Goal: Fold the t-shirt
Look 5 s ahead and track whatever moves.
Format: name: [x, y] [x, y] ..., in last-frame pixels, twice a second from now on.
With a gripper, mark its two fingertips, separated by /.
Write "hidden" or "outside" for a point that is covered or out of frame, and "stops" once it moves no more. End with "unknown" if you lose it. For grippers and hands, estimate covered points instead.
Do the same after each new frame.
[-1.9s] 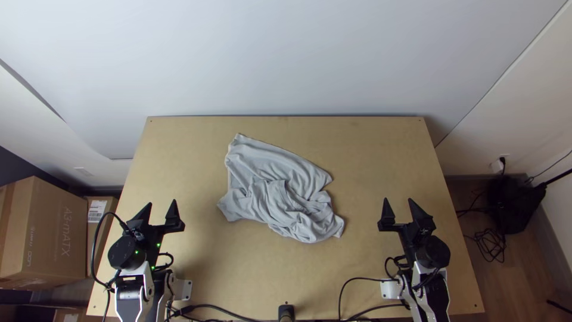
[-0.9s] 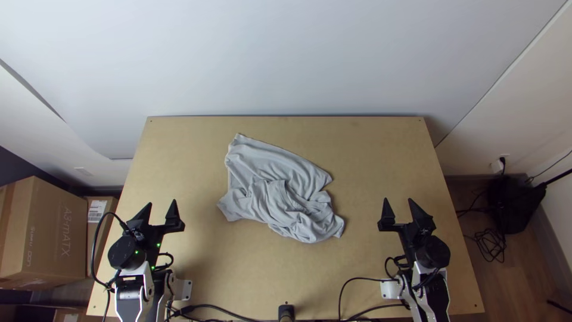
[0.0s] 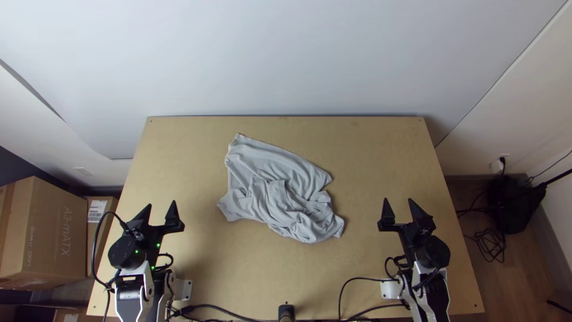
robot's left gripper: [152, 204]/[179, 201] [153, 205]/[180, 203] [153, 206]/[179, 203] [139, 194]/[168, 191] [134, 150]/[165, 148] [161, 134]/[189, 132] [197, 127]/[221, 126] [213, 132]/[234, 131] [220, 135]/[239, 134] [225, 141]/[244, 140] [230, 144]/[248, 144]
robot's right gripper: [384, 197]/[410, 198] [381, 198]/[407, 198] [381, 198]/[407, 198] [401, 186]/[431, 184] [410, 134]/[446, 130] [367, 100]/[403, 89] [334, 113]/[367, 103] [327, 118]/[359, 111] [329, 115]/[360, 110] [333, 110]/[364, 107] [321, 133]/[351, 127]

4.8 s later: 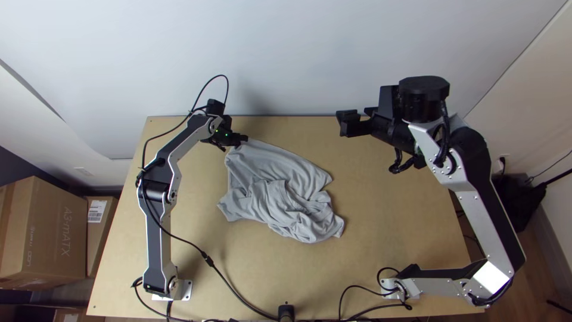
light grey t-shirt: [279, 191] [277, 191] [274, 191] [273, 193] [273, 193] [273, 191] [273, 189] [276, 180] [272, 148] [261, 124] [277, 177]
robot's left gripper: [231, 143]/[249, 143] [215, 138]/[234, 137] [204, 139]/[225, 137] [199, 142]/[219, 139] [200, 144]/[219, 140] [199, 146]/[219, 143] [203, 144]/[206, 144] [184, 143]/[184, 143] [148, 109]/[148, 109] [71, 64]/[71, 64] outside
robot's right gripper: [333, 111]/[364, 107] [292, 173]/[318, 161] [258, 208]/[280, 190] [237, 199]/[259, 184] [234, 201]/[255, 188] [238, 193]/[259, 182] [238, 185]/[260, 175] [272, 125]/[298, 121] [331, 82]/[360, 85] [410, 43]/[453, 38] [489, 104]/[530, 88]

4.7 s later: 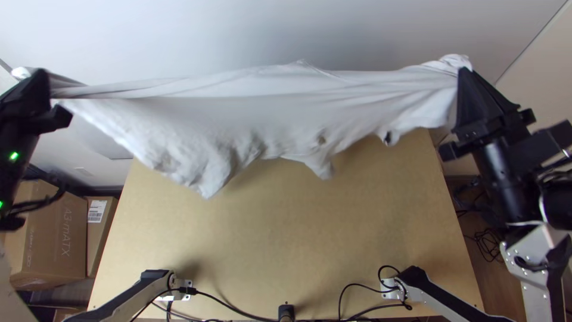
light grey t-shirt: [256, 116] [290, 218] [279, 245] [278, 245] [281, 220] [282, 198] [282, 187] stops
robot's left gripper: [34, 70]/[34, 70] outside [91, 195]/[91, 195] [176, 177]/[176, 177] [189, 156]/[189, 156] [199, 132]/[199, 132] [196, 119]/[214, 113] [186, 116]/[206, 109] [174, 126]/[199, 122] [168, 140]/[195, 137] [168, 146]/[194, 144]
robot's right gripper: [447, 64]/[492, 54] [535, 135]/[566, 113] [426, 167]/[450, 152] [338, 165]/[360, 160] [340, 128]/[359, 133] [335, 116]/[352, 123] [340, 108]/[358, 116] [367, 100]/[387, 111] [378, 184]/[402, 192] [363, 232]/[387, 237] [353, 234]/[375, 239]

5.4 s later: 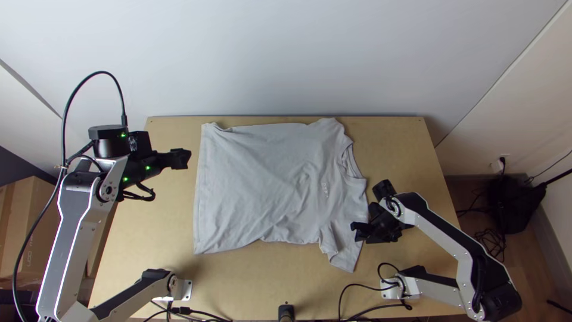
light grey t-shirt: [282, 187] [282, 187] [282, 187] [283, 187] [283, 181] [280, 158] [275, 117] [271, 96] [295, 156] [287, 208] [281, 233]
robot's left gripper: [168, 156]/[194, 154] [172, 219]/[195, 229] [180, 245]/[198, 262] [189, 244]/[206, 259] [188, 234]/[207, 247] [185, 163]/[188, 163] [150, 82]/[150, 82] [101, 53]/[101, 53] outside [160, 167]/[164, 168] [190, 159]/[190, 159]
robot's right gripper: [348, 239]/[371, 242] [345, 239]/[367, 242] [347, 236]/[370, 239] [350, 230]/[372, 235] [359, 215]/[381, 222] [367, 160]/[390, 163] [380, 89]/[408, 90] [434, 27]/[472, 27] [569, 79]/outside [384, 140]/[413, 135] [349, 146]/[371, 146]

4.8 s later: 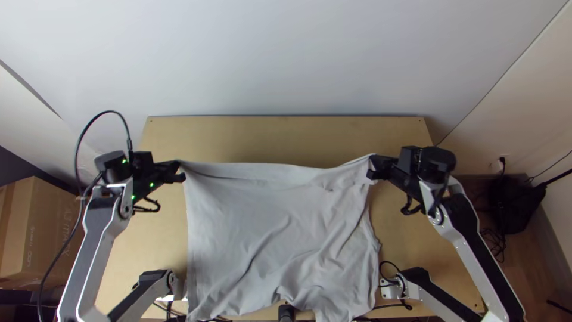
light grey t-shirt: [282, 240] [281, 223] [279, 207] [277, 193] [276, 182] [276, 191] stops
robot's left gripper: [181, 162]/[181, 162] [197, 150]/[197, 150] [199, 121]/[201, 121] [196, 123]/[213, 119] [195, 117]/[198, 116] [197, 145]/[197, 145] [180, 168]/[199, 164] [151, 164]/[172, 159] [148, 165]/[170, 160] [154, 196]/[176, 204] [168, 220]/[185, 233]
robot's right gripper: [358, 154]/[382, 153] [341, 139]/[362, 141] [337, 111]/[356, 114] [337, 102]/[355, 109] [339, 109]/[358, 116] [345, 142]/[365, 149] [344, 165]/[365, 171] [347, 203]/[370, 207] [334, 249]/[359, 250] [322, 248]/[346, 249] [322, 238]/[345, 240]

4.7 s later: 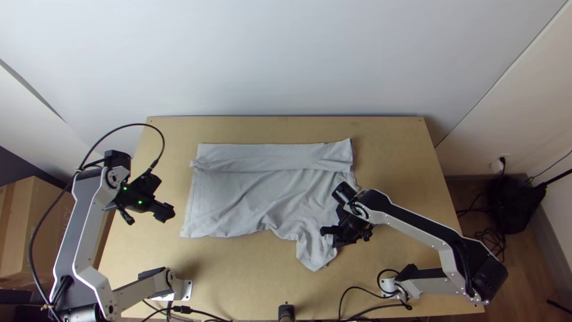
light grey t-shirt: [276, 194] [276, 194] [276, 192] [275, 188] [272, 181] [272, 172] [274, 168] stops
robot's left gripper: [157, 207]/[177, 217] [172, 225]/[188, 238] [178, 228]/[193, 241] [173, 218]/[189, 229] [184, 197]/[184, 197] [188, 165]/[188, 165] [193, 146]/[196, 147] [192, 148]/[208, 154] [186, 145]/[202, 146] [183, 158]/[194, 153] [198, 164]/[209, 161]
robot's right gripper: [321, 245]/[344, 246] [323, 232]/[346, 235] [327, 222]/[350, 226] [339, 213]/[362, 217] [332, 189]/[354, 192] [333, 160]/[354, 164] [333, 144]/[353, 149] [331, 138]/[349, 144] [342, 129]/[360, 136] [348, 115]/[356, 133] [347, 111]/[355, 129]

